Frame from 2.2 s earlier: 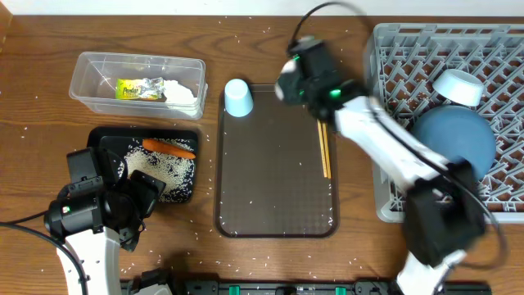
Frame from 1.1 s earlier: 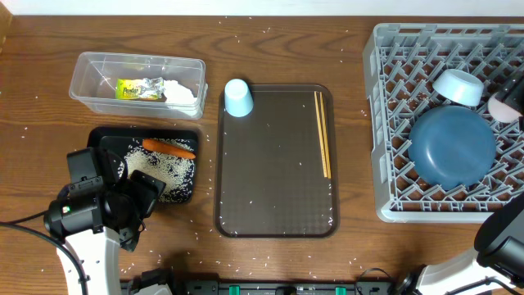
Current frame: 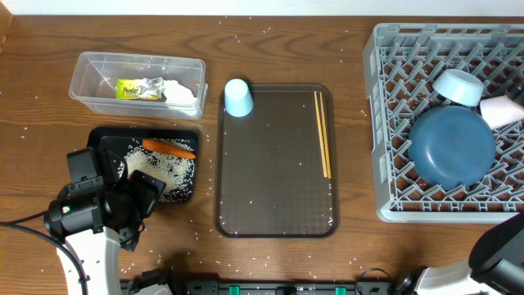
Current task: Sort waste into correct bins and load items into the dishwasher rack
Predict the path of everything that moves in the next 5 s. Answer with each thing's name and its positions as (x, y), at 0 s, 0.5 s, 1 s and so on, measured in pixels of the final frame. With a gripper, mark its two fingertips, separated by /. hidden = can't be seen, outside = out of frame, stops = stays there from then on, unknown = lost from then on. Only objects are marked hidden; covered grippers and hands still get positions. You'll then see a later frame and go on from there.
pink cup: (501, 111) (500, 112) (498, 112) (509, 95) (522, 77) hidden (505, 107) hidden hidden (503, 110) (503, 110)
robot's right gripper: outside (498, 101)/outside (506, 96)/outside (514, 92)/outside outside outside outside (443, 10)/(484, 16) (241, 78)/(271, 61) (219, 101)/(249, 82) (220, 99)/(250, 82)

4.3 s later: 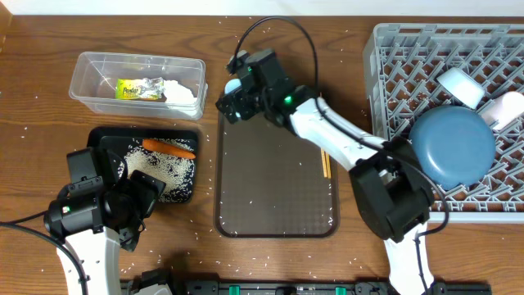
light blue cup: (238, 98) (238, 98) (238, 97) (268, 73) (417, 51) hidden hidden hidden (522, 129) stops
robot's right gripper: (219, 104)/(248, 85) (220, 96)/(250, 78) (226, 96)/(245, 85) (245, 83)/(263, 75) (429, 5)/(458, 10) outside outside outside (344, 48)/(367, 46) (293, 98)/(313, 95) (301, 110)/(319, 108)

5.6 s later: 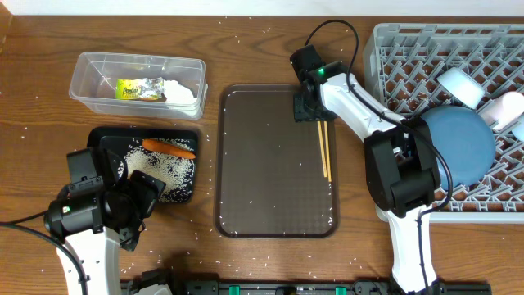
wooden chopstick: (320, 134) (325, 124) (329, 113) (338, 104) (365, 101) (392, 97) (409, 95) stops
robot's right gripper: (302, 116)/(319, 115) (306, 126)/(315, 126) (308, 134)/(308, 134) (365, 71)/(365, 71) (414, 66)/(414, 66) (391, 71)/(402, 71) (332, 88)/(369, 87) (300, 125)/(337, 124) (303, 134)/(339, 136) (306, 138)/(342, 140) (299, 121)/(329, 121)

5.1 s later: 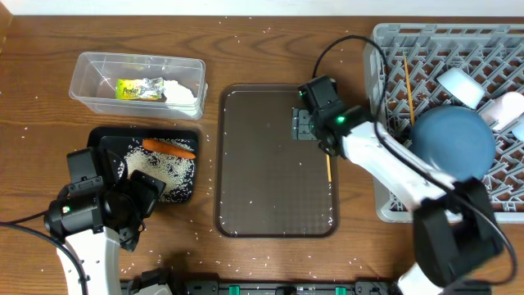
wooden chopstick: (327, 138) (321, 139) (316, 140) (310, 140) (325, 106) (357, 109) (390, 115) (391, 122) stops
robot's right gripper: (297, 123)/(326, 123) (298, 129)/(326, 130) (299, 134)/(325, 134) (310, 133)/(310, 133) (326, 98)/(326, 98) (416, 70)/(416, 70) (394, 75)/(412, 77) (382, 100)/(423, 110) (380, 176)/(420, 190) (395, 187)/(431, 209) (395, 194)/(432, 216)

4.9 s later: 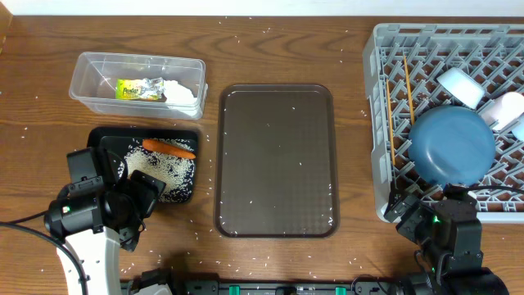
robot's left gripper: (138, 229)/(158, 189) (138, 229)/(158, 189) (138, 229)/(158, 189) (138, 229)/(158, 189) (138, 229)/(158, 189) (138, 229)/(158, 189) (132, 204)/(157, 169) (163, 165)/(195, 156) (162, 163)/(195, 160) (156, 169)/(192, 167) (153, 168)/(190, 165)
robot's right gripper: (394, 191)/(431, 213) (392, 173)/(431, 185) (385, 162)/(427, 162) (396, 164)/(437, 169) stops

